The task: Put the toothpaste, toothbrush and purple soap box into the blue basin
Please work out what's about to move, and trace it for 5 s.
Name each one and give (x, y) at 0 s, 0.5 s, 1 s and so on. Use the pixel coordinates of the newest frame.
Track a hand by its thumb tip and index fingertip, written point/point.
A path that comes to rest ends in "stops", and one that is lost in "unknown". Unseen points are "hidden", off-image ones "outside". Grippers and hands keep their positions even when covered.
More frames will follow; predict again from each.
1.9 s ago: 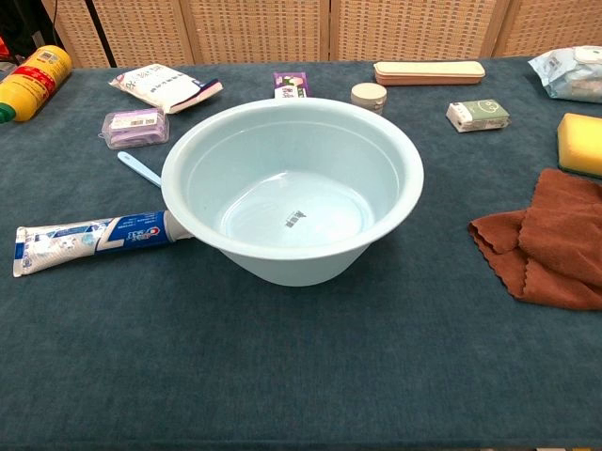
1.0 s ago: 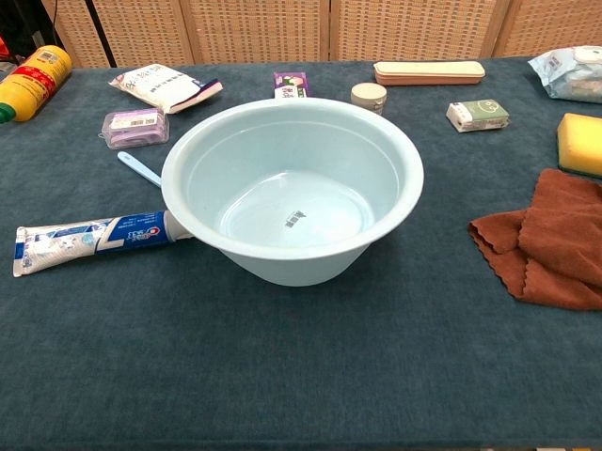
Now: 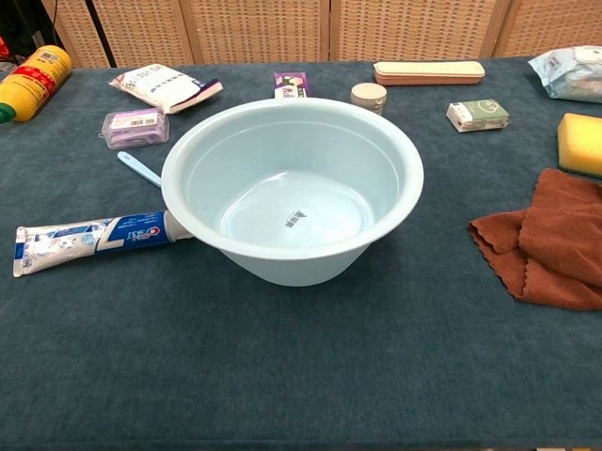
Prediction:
blue and white toothpaste tube: (103, 239) (103, 239) (103, 239) (103, 239) (103, 239) (98, 248) (83, 227) (67, 136) (153, 82) (255, 67) (302, 117)
five-fingered robot hand: outside outside (20, 236)/(55, 154) (67, 251)/(114, 173) (107, 270)/(152, 199) (115, 269)/(142, 228) (111, 241)/(130, 208) (87, 152)/(106, 113) (182, 94)/(192, 44) (286, 77)/(293, 27) (308, 125)/(325, 77)

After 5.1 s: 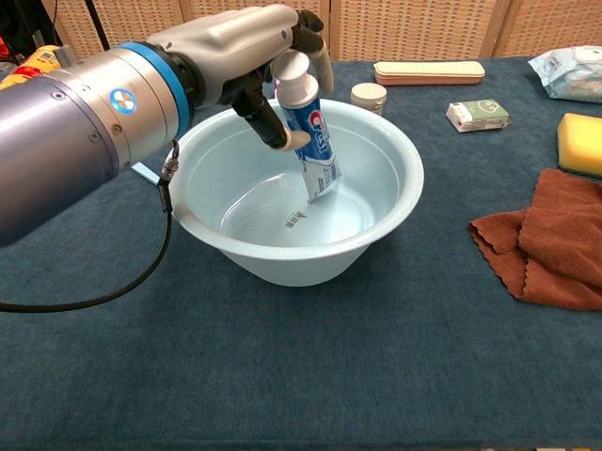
blue and white toothpaste tube: (309, 130) (313, 212) stops
five-fingered robot hand: (309, 137)/(328, 90) (274, 84)/(282, 0) (225, 56)/(230, 0) (106, 100)/(145, 30) (69, 129)/(119, 89) (92, 155)/(124, 125) (116, 165)/(138, 144) (135, 173)/(152, 155) (145, 178)/(158, 165) (141, 184)/(153, 171) (140, 187)/(150, 177)

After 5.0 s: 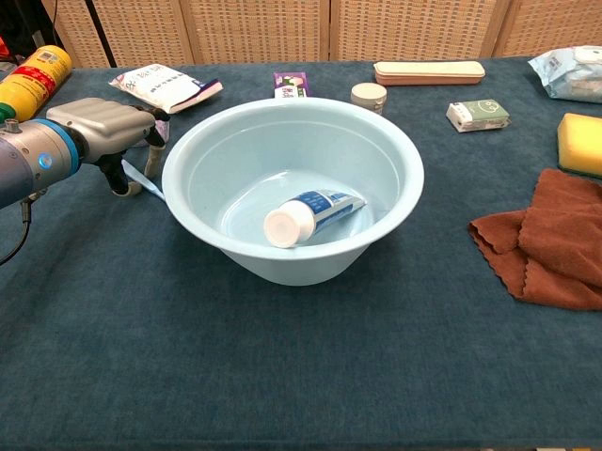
light blue toothbrush: (154, 189) (154, 182) (145, 149) (131, 96) (164, 61) (302, 88) (320, 174) (328, 185) stops
five-fingered robot hand: (140, 187)/(150, 177) (137, 181)/(145, 171) (124, 148)/(132, 137) (111, 99)/(118, 86) (145, 68)/(150, 54) (272, 93)/(277, 77) (292, 128)/(309, 105) (245, 114)/(276, 59) (132, 86)/(162, 28) (86, 106)/(112, 51) (100, 114)/(124, 64)

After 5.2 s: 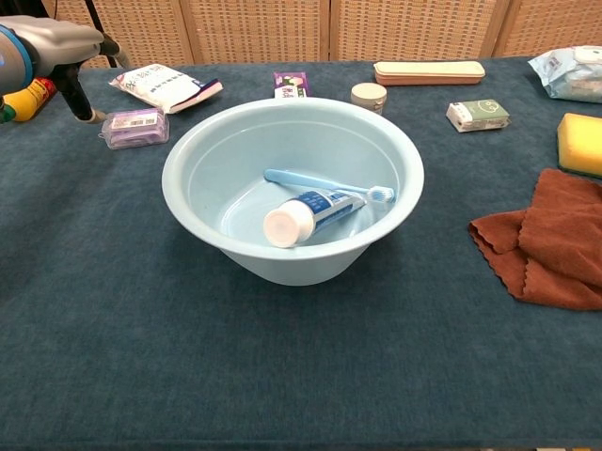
translucent purple soap box: (135, 128) (135, 128) (135, 128) (135, 128) (135, 128) (134, 129) (134, 129) (139, 126) (143, 108) (160, 74) (206, 39)
five-fingered robot hand: (105, 116)/(128, 68) (110, 120)/(128, 75) (114, 138)/(134, 94) (129, 146)/(148, 102) (132, 148)/(152, 106) (134, 147)/(152, 109) (136, 147)/(152, 110) (141, 143)/(156, 106) (145, 126)/(160, 87) (158, 93)/(177, 49) (200, 63)/(221, 12)

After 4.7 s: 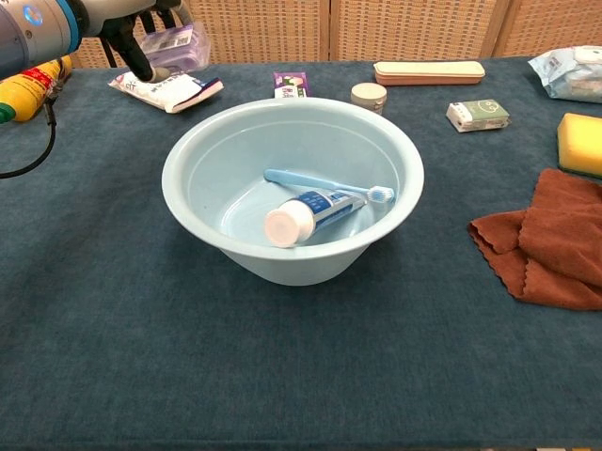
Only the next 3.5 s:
translucent purple soap box: (172, 53) (236, 26) (318, 70) (314, 111) (261, 198) (248, 217) stops
five-fingered robot hand: (168, 73)/(189, 25) (228, 54)/(249, 0) (307, 99)/(343, 37) (298, 135)/(335, 73) (253, 144)/(296, 71) (134, 144)/(179, 59) outside outside

